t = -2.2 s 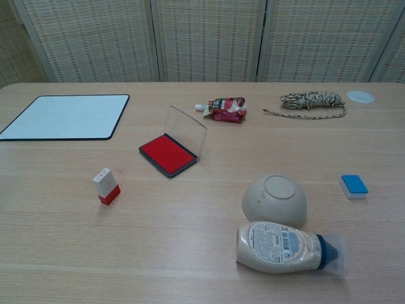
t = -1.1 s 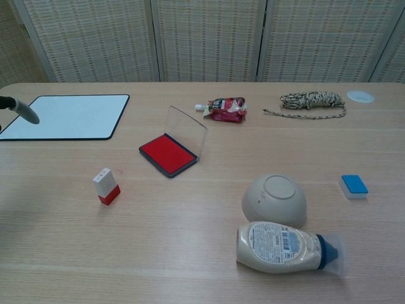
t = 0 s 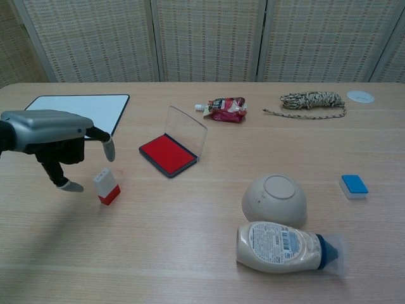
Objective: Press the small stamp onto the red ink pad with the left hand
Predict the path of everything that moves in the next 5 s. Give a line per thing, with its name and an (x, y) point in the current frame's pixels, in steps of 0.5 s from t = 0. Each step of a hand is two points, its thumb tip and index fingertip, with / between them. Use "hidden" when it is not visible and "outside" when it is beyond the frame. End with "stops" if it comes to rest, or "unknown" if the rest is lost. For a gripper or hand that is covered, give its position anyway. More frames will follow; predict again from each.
small white and red stamp: (106, 186) (106, 186) (106, 186) (106, 188) (105, 188) (103, 187) (98, 178) (107, 152) (135, 148) (156, 132) (165, 130)
left robot hand: (82, 189)/(111, 160) (96, 192)/(118, 169) (97, 193)/(115, 172) (96, 192)/(110, 174) (96, 192)/(108, 174) (95, 191)/(105, 172) (89, 182)/(100, 163) (99, 157)/(109, 137) (128, 151)/(139, 133) (149, 135)/(159, 118) (160, 132)/(170, 117)

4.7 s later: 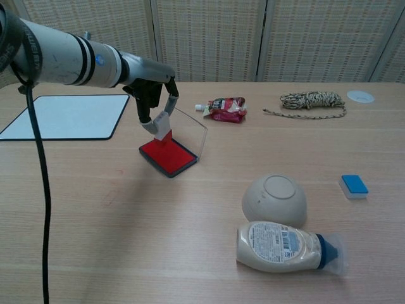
small white and red stamp: (162, 129) (167, 131) (168, 139) (167, 143) (166, 146) (165, 134) (145, 135) (137, 152) (135, 161) (131, 163) (130, 162)
left robot hand: (156, 132)/(166, 116) (162, 132)/(172, 117) (164, 139)/(173, 126) (163, 144)/(172, 131) (162, 148)/(171, 134) (158, 136)/(169, 122) (138, 139)/(148, 122) (130, 156)/(140, 139) (128, 163)/(138, 148) (124, 166)/(134, 150) (120, 165)/(138, 145)

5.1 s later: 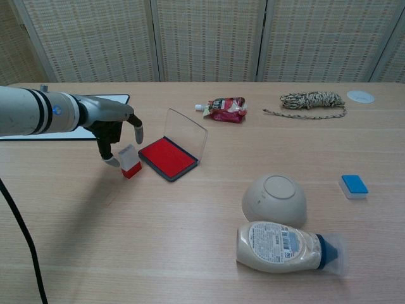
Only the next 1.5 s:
left robot hand: (119, 165)/(139, 143) (108, 155)/(134, 124) (7, 123)/(35, 52) outside

